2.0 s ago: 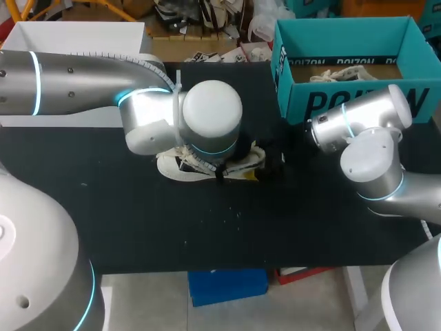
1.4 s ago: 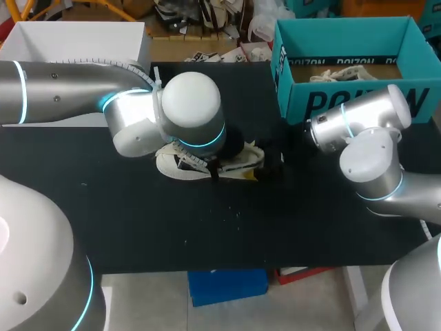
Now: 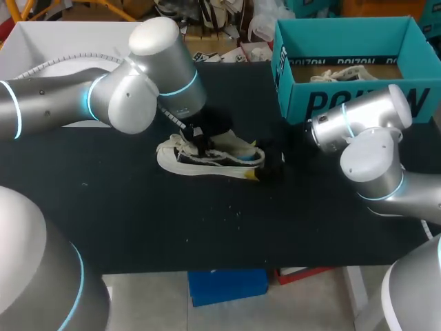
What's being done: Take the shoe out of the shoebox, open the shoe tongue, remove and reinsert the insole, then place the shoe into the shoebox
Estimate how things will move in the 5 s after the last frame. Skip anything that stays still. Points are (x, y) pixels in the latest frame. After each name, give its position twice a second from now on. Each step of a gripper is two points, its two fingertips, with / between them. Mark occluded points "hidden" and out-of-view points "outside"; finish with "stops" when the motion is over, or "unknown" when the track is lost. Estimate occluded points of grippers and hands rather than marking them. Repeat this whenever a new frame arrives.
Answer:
blue and white insole: (215, 160) (218, 154) (226, 154) (229, 156) (231, 157) (231, 158) (238, 153) (257, 131) (258, 122) (258, 112) (257, 102)
robot's left gripper: (216, 158)/(216, 159) (220, 152)/(220, 153) (233, 156)/(233, 157) (241, 156)/(240, 165) (253, 158)/(252, 169) (255, 162)/(255, 165) (257, 160)/(257, 163) (276, 117)/(275, 119) (264, 111)/(263, 113) (265, 90)/(264, 91) (249, 74)/(248, 75)

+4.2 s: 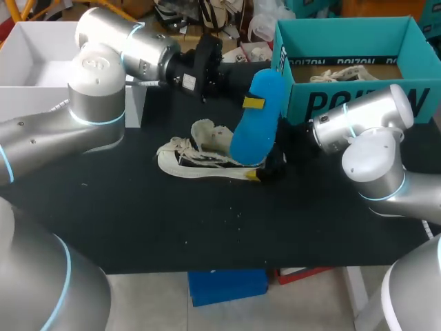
blue and white insole: (258, 118) (257, 108) (257, 99) (256, 89) stops
robot's left gripper: (265, 103)/(264, 104) (258, 83)/(257, 85) (249, 67)/(249, 68) (255, 65)/(255, 66) stops
robot's right gripper: (245, 176)/(247, 155) (245, 176)/(247, 155) (245, 176)/(247, 155) (245, 176)/(247, 155) (256, 176)/(254, 150) (257, 165)/(251, 140) (245, 165)/(240, 140) (240, 167)/(237, 142) (236, 163)/(235, 138) (238, 165)/(238, 138) (241, 172)/(242, 146)

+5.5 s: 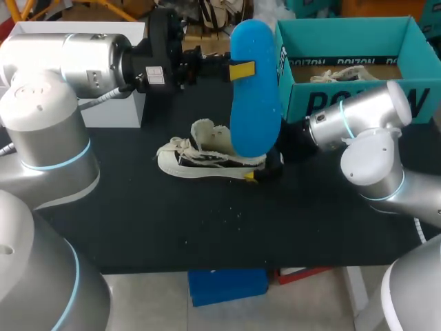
black and white canvas sneaker: (211, 156) (211, 156) (211, 156) (211, 156) (211, 156) (211, 156) (215, 155) (225, 149) (242, 128) (236, 130) (234, 137)
robot's right gripper: (243, 178)/(244, 152) (250, 180)/(249, 154) (260, 155)/(254, 132) (238, 148)/(235, 136) (228, 149)/(226, 138) (219, 151)/(219, 147) (219, 149)/(219, 148) (234, 141)/(234, 141) (257, 125)/(258, 125) (250, 128)/(250, 128) (248, 136)/(248, 136)

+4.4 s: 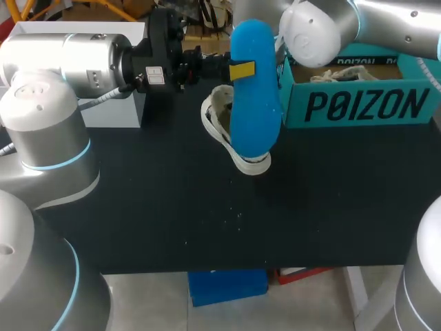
black and white canvas sneaker: (236, 129) (235, 136) (233, 142) stops
blue and white insole: (256, 89) (256, 89) (256, 89) (256, 89) (256, 89) (259, 86) (261, 95) (270, 110) (254, 143) (235, 175) (229, 182)
robot's left gripper: (254, 65)/(254, 67) (254, 65)/(254, 67) (254, 65)/(254, 67) (254, 65)/(254, 67) (254, 65)/(254, 67) (256, 65)/(255, 66) (264, 90)/(264, 93) (271, 97)/(271, 101) (248, 160)/(247, 163) (239, 183)/(239, 186) (231, 203)/(230, 206)
robot's right gripper: (251, 128)/(251, 128) (249, 133)/(249, 133) (245, 146)/(247, 145) (233, 131)/(260, 134) (240, 108)/(271, 119) (250, 107)/(274, 124) (264, 93)/(277, 118) (268, 94)/(273, 120) stops

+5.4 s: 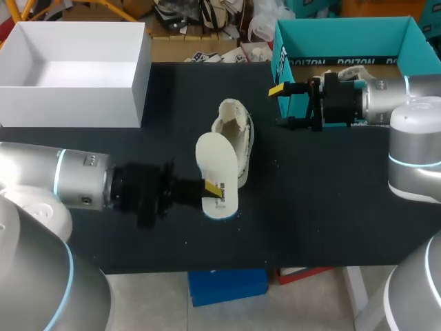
blue and white insole: (218, 175) (224, 166) (220, 156) (216, 145) (223, 131) stops
robot's left gripper: (221, 195)/(221, 197) (225, 185)/(225, 187) (219, 195)/(219, 197) (217, 169)/(216, 171) (223, 153)/(222, 154) (222, 152)/(222, 153) (222, 152)/(222, 153) (222, 152)/(222, 153) (222, 152)/(222, 153) (222, 152)/(222, 153) (215, 141)/(210, 151)
robot's right gripper: (269, 95)/(273, 120) (269, 95)/(273, 120) (269, 94)/(273, 120) (268, 95)/(273, 120) (268, 94)/(273, 120) (268, 95)/(272, 120) (257, 102)/(261, 127) (232, 107)/(238, 131) (222, 116)/(227, 130) (226, 121)/(228, 127) (227, 123)/(228, 124)

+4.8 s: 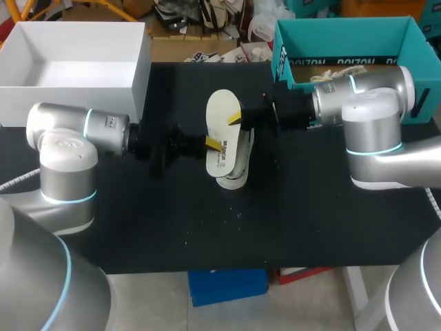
robot's left gripper: (220, 149)/(219, 152) (208, 131)/(193, 151) (215, 128)/(187, 145) (232, 127)/(199, 140) (243, 133)/(206, 140) (239, 106)/(203, 111) (233, 79)/(199, 83) (240, 65)/(206, 69) (242, 72)/(208, 76) (240, 99)/(204, 103) (236, 133)/(198, 138)

